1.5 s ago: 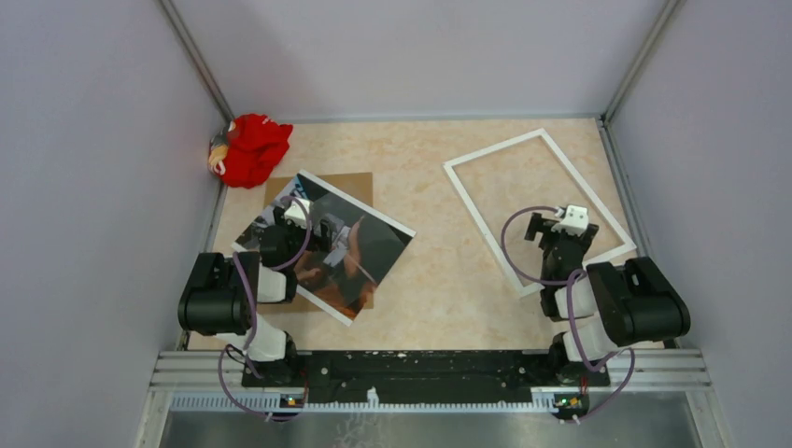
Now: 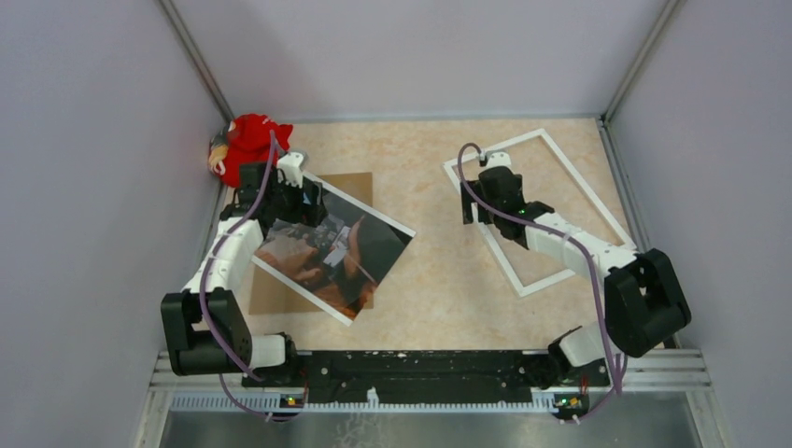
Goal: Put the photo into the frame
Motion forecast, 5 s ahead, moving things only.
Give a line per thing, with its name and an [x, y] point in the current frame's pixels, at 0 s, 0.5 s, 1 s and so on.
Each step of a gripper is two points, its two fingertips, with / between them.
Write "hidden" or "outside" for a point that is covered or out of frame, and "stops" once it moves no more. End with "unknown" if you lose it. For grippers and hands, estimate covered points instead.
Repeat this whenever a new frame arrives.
white and wood picture frame: [536, 208] [528, 211] [520, 215] [490, 210] [444, 200] [409, 189] [422, 183] stops
robot's left gripper: [298, 205]/[326, 213] [296, 209]/[325, 218] [296, 209]/[325, 219] [298, 210]/[327, 219] [307, 204]/[334, 213] [319, 195]/[345, 206] [326, 191]/[352, 203] [327, 191]/[353, 203] [348, 175]/[374, 185] [381, 144]/[406, 155] [390, 147]/[416, 158]
robot's right gripper: [469, 209]/[502, 205] [472, 237]/[495, 233] [475, 236]/[480, 235] [424, 195]/[429, 195] [394, 171]/[398, 174] [395, 161]/[397, 164] [422, 139]/[432, 157] [433, 120]/[447, 136] [427, 134]/[447, 147] [412, 149]/[436, 157] [419, 150]/[445, 153]

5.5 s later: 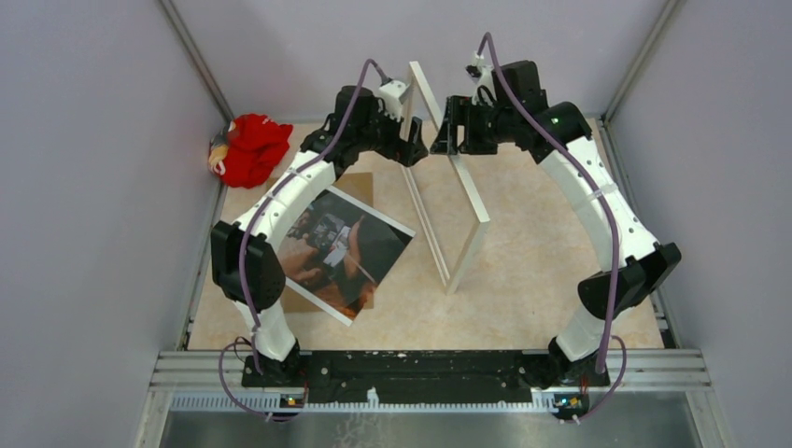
white and wood picture frame: [437, 181] [456, 185] [467, 207] [468, 226] [473, 226] [480, 225] [487, 229] [492, 229] stops
robot's left gripper: [399, 137]/[426, 151] [374, 179]/[400, 193] [364, 204]/[388, 221] [371, 209]/[393, 228] [380, 219]/[400, 242] [389, 218]/[406, 243] [400, 221]/[415, 248] [408, 233]/[421, 263] [408, 223]/[423, 253] [310, 186]/[340, 206] [269, 216]/[300, 228]
robot's right gripper: [432, 150]/[456, 150] [475, 158]/[483, 157] [504, 184]/[512, 183] [529, 228]/[536, 227] [539, 231]/[545, 230] [546, 236]/[553, 236] [536, 240]/[559, 237] [515, 221]/[539, 220] [483, 213]/[515, 213] [419, 220]/[448, 216] [429, 235]/[451, 232]

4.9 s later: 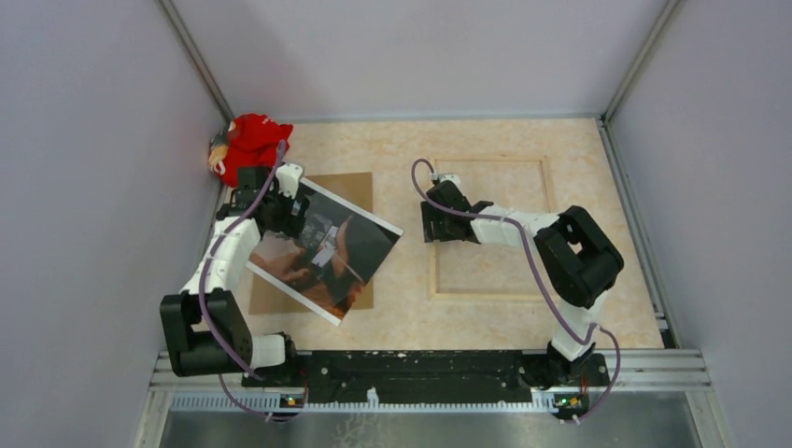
clear plastic sheet: [313, 244] [313, 244] [313, 244] [313, 244] [313, 244] [313, 244] [313, 244] [313, 244] [313, 244] [388, 237] [488, 228]
robot's left gripper: [271, 215]/[301, 227] [253, 217]/[285, 227] [217, 224]/[250, 232] [218, 247]/[249, 256] [250, 220]/[278, 232] [253, 217]/[280, 227] [253, 216]/[280, 226] [254, 215]/[280, 226] [254, 218]/[281, 229] [255, 197]/[284, 209] [318, 205]/[341, 226]
robot's right gripper: [429, 234]/[451, 231] [434, 234]/[458, 230] [387, 192]/[416, 185] [385, 262]/[411, 261] [381, 263]/[404, 270] [367, 256]/[386, 269] [374, 249]/[385, 266] [368, 240]/[375, 253] [361, 237]/[362, 237] [407, 177]/[407, 177] [489, 197]/[489, 197]

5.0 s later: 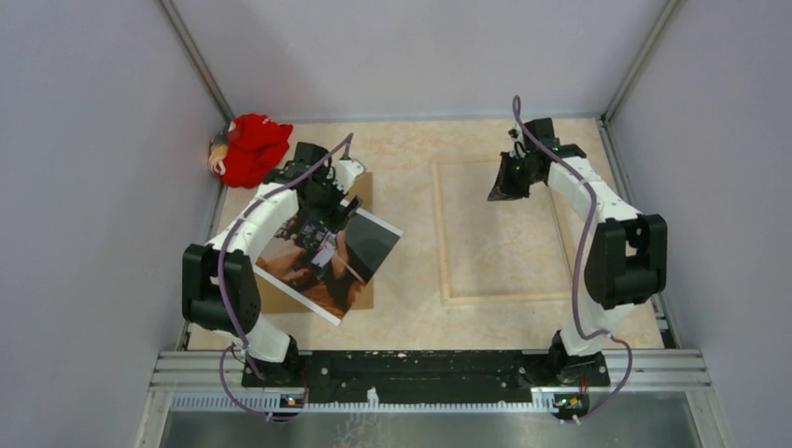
clear plastic sheet: [495, 228] [499, 228] [500, 228] [500, 228] [500, 228] [500, 225] [498, 223] [493, 205] [545, 188] [561, 187] [561, 180]
robot's left gripper: [321, 206]/[343, 227] [339, 215]/[358, 237] [332, 206]/[353, 227] [329, 185]/[352, 202] [337, 201]/[359, 218] [342, 211]/[363, 227] [344, 221]/[364, 237] [353, 197]/[370, 218] [432, 214]/[424, 246] [450, 222]/[431, 246] [455, 237]/[447, 246]
robot's right gripper: [490, 199]/[490, 199] [486, 211]/[510, 221] [492, 210]/[519, 224] [471, 253]/[492, 274] [451, 246]/[463, 262] [458, 218]/[460, 220] [453, 218]/[453, 218] [520, 159]/[520, 159] [584, 140]/[584, 140] [592, 146]/[592, 146] [594, 137]/[594, 137]

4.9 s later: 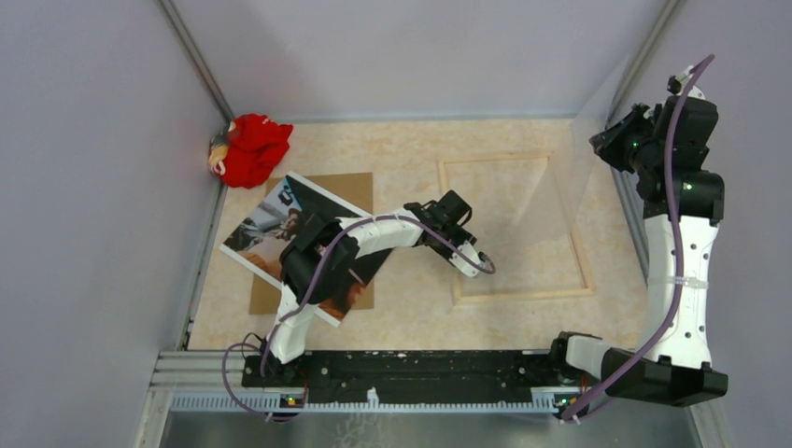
white and wood picture frame: [512, 226] [518, 226] [502, 223] [484, 224] [476, 230] stops
clear plastic sheet: [563, 179] [551, 185] [537, 194] [523, 198] [506, 198] [464, 209] [443, 216] [432, 222] [433, 226] [428, 230] [423, 233]
robot's left gripper: [454, 235]/[446, 245] [470, 249]/[467, 259] [457, 256]/[456, 266] [444, 259]/[444, 291] [434, 210]/[438, 249] [369, 139]/[381, 176] [356, 171]/[359, 202] [361, 190]/[361, 203] [364, 206]/[364, 206] [351, 212]/[351, 212] [348, 211]/[348, 211]
robot's right gripper: [595, 138]/[595, 138] [583, 135]/[583, 135] [577, 130]/[577, 130] [556, 134]/[556, 134] [534, 126]/[534, 126] [483, 169]/[483, 169] [454, 204]/[454, 204] [453, 204]/[453, 204] [453, 207]/[472, 196] [491, 217]/[517, 223] [487, 231]/[509, 242]

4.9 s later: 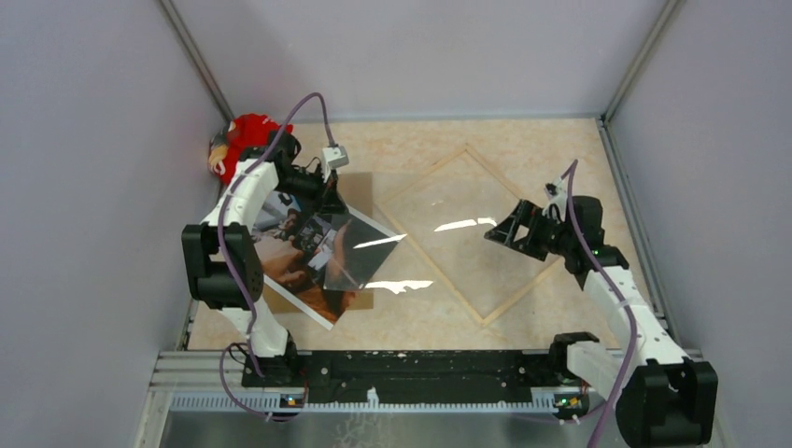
photo with white borders: [311, 246] [311, 246] [311, 246] [311, 246] [311, 246] [311, 246] [309, 247] [297, 250] stops
clear plastic sheet: [423, 233] [421, 233] [416, 234] [448, 229] [488, 218] [499, 210] [502, 205] [504, 201] stops
robot's left gripper: [349, 212]/[349, 212] [347, 211]/[347, 211] [348, 210]/[348, 210] [343, 202]/[354, 216] [362, 215]/[373, 237] [365, 201]/[376, 222] [370, 211]/[376, 223] [359, 215]/[364, 230] [396, 168]/[406, 189] [406, 180]/[415, 194] [408, 195]/[408, 195]
robot's right gripper: [487, 233]/[510, 244] [482, 231]/[501, 243] [466, 239]/[475, 248] [475, 226]/[475, 226] [532, 187]/[532, 187] [541, 183]/[541, 183] [540, 172]/[540, 172] [543, 154]/[543, 154] stops

